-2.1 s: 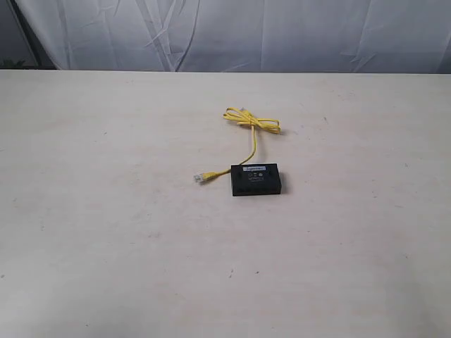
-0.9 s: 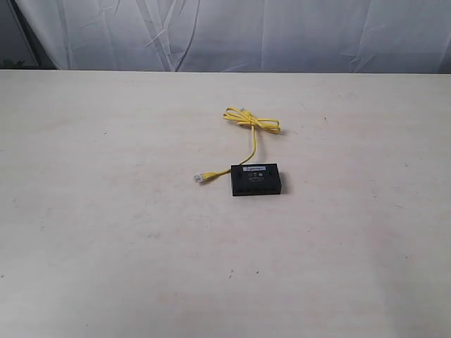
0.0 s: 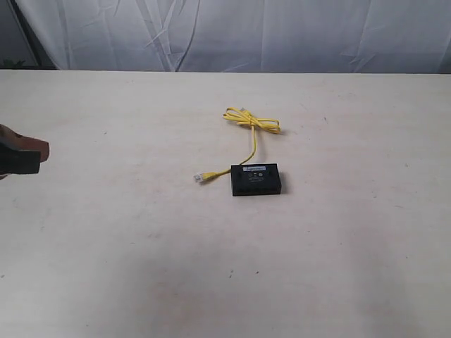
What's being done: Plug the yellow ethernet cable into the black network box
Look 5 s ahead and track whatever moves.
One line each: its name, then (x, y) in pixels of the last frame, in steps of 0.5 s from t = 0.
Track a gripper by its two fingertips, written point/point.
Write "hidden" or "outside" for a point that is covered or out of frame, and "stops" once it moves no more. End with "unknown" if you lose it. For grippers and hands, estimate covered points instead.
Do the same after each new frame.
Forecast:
yellow ethernet cable: (245, 133) (245, 133) (245, 133) (245, 133) (245, 133) (245, 133) (245, 133) (245, 133) (245, 133) (244, 133) (235, 130)
robot's left gripper: (47, 150)/(47, 151) (55, 161)/(55, 161) (61, 166)/(61, 166) (61, 166)/(62, 166) (61, 166)/(62, 166) (62, 165)/(62, 165) (92, 138)/(93, 138) (189, 150)/(203, 173) (198, 150)/(213, 173) (201, 158)/(215, 182) (206, 169)/(209, 175)
robot's right gripper: outside (371, 91)/(371, 91) (284, 120)/(284, 120) (259, 143)/(259, 143) (260, 158)/(260, 158) (272, 175)/(272, 175) (273, 177)/(273, 177) (266, 171)/(266, 171) (265, 171)/(265, 171) (266, 175)/(266, 175) (267, 178)/(267, 178)

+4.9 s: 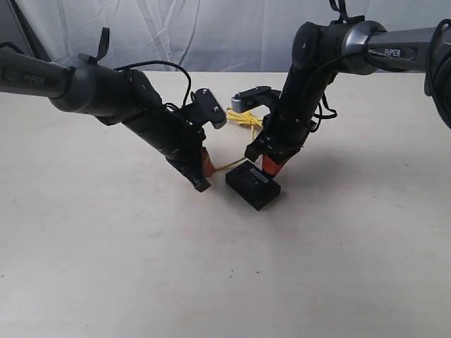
yellow ethernet cable: (244, 132) (201, 122) (163, 136) (127, 157) (104, 169) (103, 169) (103, 168) (103, 167) (61, 187) (44, 235) (61, 260)
robot's left gripper: (206, 167)/(211, 177) (163, 153)/(167, 158) (95, 174)/(103, 177) (109, 210)/(119, 209) (85, 176)/(114, 200) (139, 193)/(110, 218) (136, 215)/(106, 232) (131, 224)/(103, 237) (128, 218)/(120, 227) (136, 214)/(138, 224) (160, 211)/(164, 219)
robot's right gripper: (267, 178)/(267, 178) (272, 170)/(272, 170) (279, 152)/(279, 152) (269, 153)/(269, 153) (267, 152)/(267, 152) (265, 152)/(265, 152) (264, 152)/(264, 152) (261, 151)/(261, 151) (261, 151)/(261, 151) (261, 151)/(261, 151) (270, 153)/(270, 153)

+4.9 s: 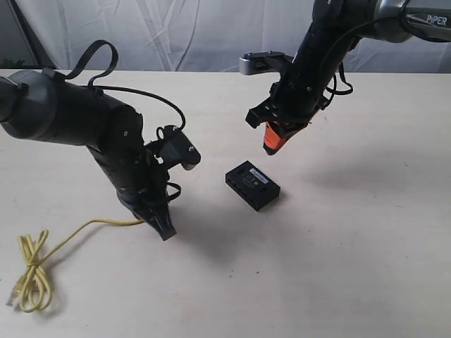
yellow ethernet cable: (58, 261) (73, 256) (73, 256) (73, 256) (73, 256) (73, 256) (81, 251) (100, 248) (129, 248) (138, 247) (143, 246)
robot's left gripper: (155, 215)/(159, 223) (161, 200)/(174, 219) (145, 179)/(157, 206) (152, 183)/(161, 215) (153, 195)/(158, 228) (158, 211)/(162, 238) (161, 209)/(162, 217) (192, 191)/(196, 197) (215, 204)/(219, 210) (219, 202)/(223, 208) (222, 196)/(226, 202)
robot's right gripper: (266, 152)/(266, 152) (273, 153)/(273, 153) (274, 154)/(274, 154) (274, 163)/(274, 163) (270, 171)/(270, 171) (265, 168)/(265, 168) (265, 168)/(265, 168) (263, 168)/(263, 168) (269, 175)/(269, 175) (266, 180)/(266, 180) (265, 180)/(265, 180)

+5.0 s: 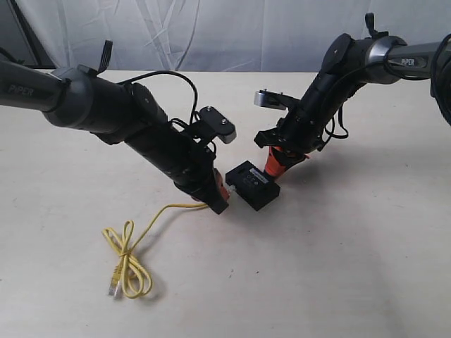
yellow ethernet cable: (143, 246) (149, 244) (153, 242) (153, 240) (153, 240) (151, 241) (150, 242) (149, 242) (149, 240) stops
robot's left gripper: (222, 196)/(226, 202) (224, 195)/(228, 200) (228, 195)/(232, 201) (223, 190)/(227, 195) (222, 190)/(226, 196) (217, 193)/(221, 199) (215, 195)/(220, 200) (209, 199)/(213, 204) (212, 185)/(216, 191) stops

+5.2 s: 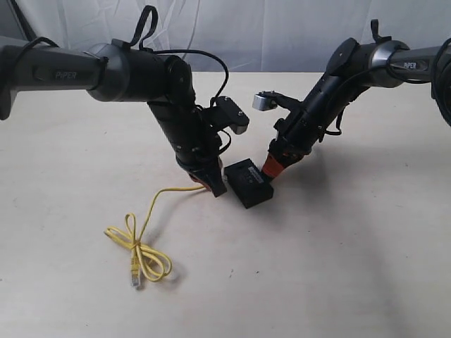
yellow ethernet cable: (151, 237) (152, 237) (151, 237) (151, 237) (150, 236) (145, 244) (146, 245) (146, 243) (138, 240) (131, 238) (135, 241)
robot's left gripper: (213, 184)/(216, 190) (217, 185)/(220, 191) (220, 188)/(223, 194) (220, 188)/(223, 194) (219, 185)/(222, 192) (215, 191)/(218, 197) (216, 198)/(219, 204) (209, 189)/(213, 195) (208, 180)/(209, 188) (205, 182)/(208, 189) (204, 186)/(208, 193)

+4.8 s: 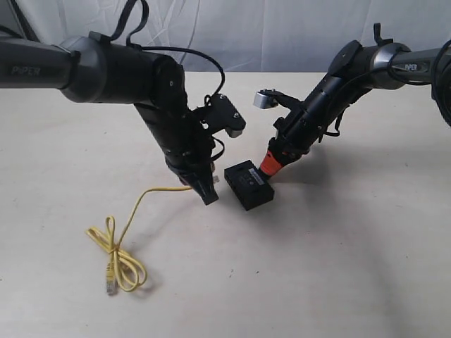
yellow ethernet cable: (131, 241) (141, 241) (144, 244) (146, 243) (147, 243) (148, 242) (148, 242) (150, 241) (154, 237) stops
robot's left gripper: (203, 184)/(207, 191) (211, 185)/(216, 192) (211, 189)/(216, 195) (215, 191)/(220, 197) (217, 192)/(221, 199) (214, 189)/(219, 195) (217, 190)/(221, 196) (218, 184)/(223, 191) (220, 185)/(224, 192) stops

